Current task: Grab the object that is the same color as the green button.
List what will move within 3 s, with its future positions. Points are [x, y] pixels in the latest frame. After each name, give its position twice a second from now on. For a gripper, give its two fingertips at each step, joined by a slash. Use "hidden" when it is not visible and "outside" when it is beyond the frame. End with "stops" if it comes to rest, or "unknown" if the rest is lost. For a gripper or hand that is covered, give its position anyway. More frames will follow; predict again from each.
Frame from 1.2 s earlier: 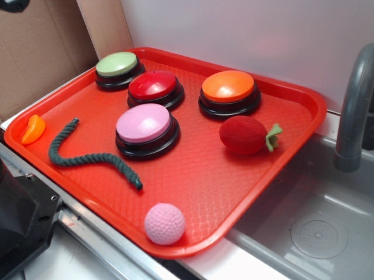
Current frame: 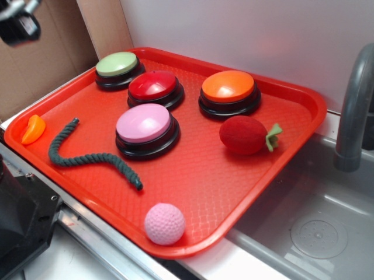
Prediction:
robot's right gripper: outside/[31, 43] [3, 93]/[48, 78] [17, 119]/[59, 105] [32, 134]/[72, 122] [52, 143]/[90, 133] [62, 142]/[86, 135] [64, 140]/[77, 136]

